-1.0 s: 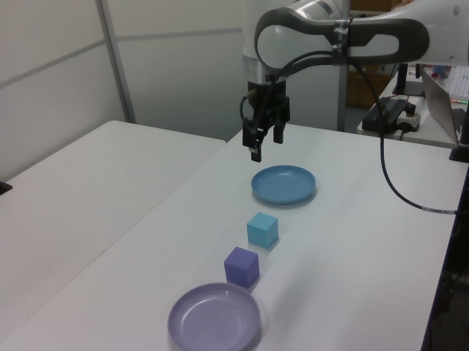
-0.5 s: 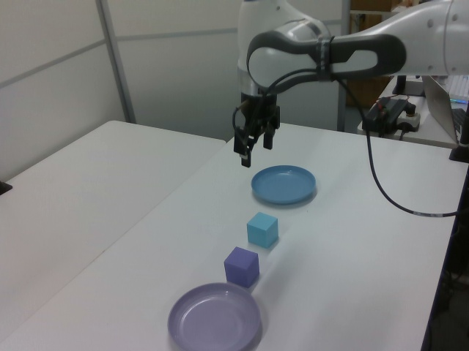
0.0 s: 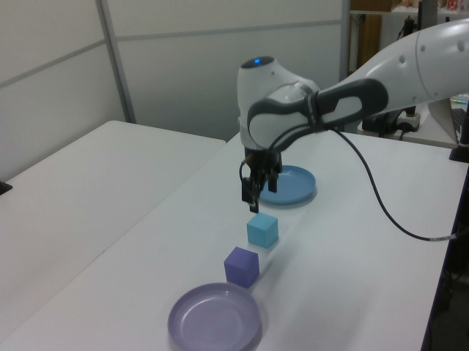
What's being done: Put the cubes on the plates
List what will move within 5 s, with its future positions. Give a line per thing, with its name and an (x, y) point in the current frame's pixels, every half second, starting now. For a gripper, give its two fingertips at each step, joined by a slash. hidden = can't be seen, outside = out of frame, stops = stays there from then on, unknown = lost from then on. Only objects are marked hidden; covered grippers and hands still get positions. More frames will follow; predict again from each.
blue cube: (262, 230) (262, 230) (263, 229) (272, 216) (297, 177) (286, 177) (281, 179) (281, 179) hidden hidden hidden
purple cube: (242, 267) (242, 267) (242, 267) (242, 267) (242, 267) (242, 267) (242, 267) (242, 267) (243, 266) (244, 262) (228, 274)
gripper: (272, 192)/(256, 212) (274, 205)/(257, 225) (275, 216)/(258, 238) (274, 212)/(261, 225) (309, 164)/(296, 172) (293, 171)/(276, 178) (286, 164)/(264, 175) (262, 207)/(239, 222) (262, 256)/(241, 278) (257, 255)/(243, 269) (232, 265)/(218, 281)

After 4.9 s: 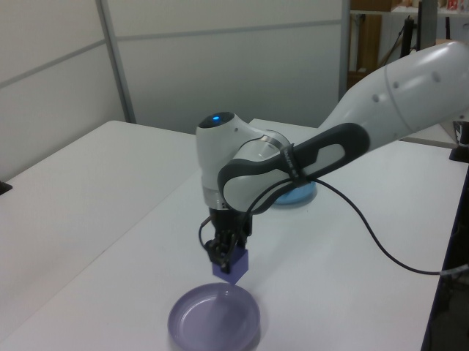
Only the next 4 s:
purple cube: (230, 264) (223, 300) (219, 309) stops
gripper: (241, 256)/(227, 271) (231, 288)/(217, 308) (232, 276)/(209, 305) (257, 179)/(232, 202) (283, 144)/(262, 162) (287, 143)/(267, 160) (286, 145)/(266, 162) (286, 146)/(266, 163) (285, 148)/(265, 166)

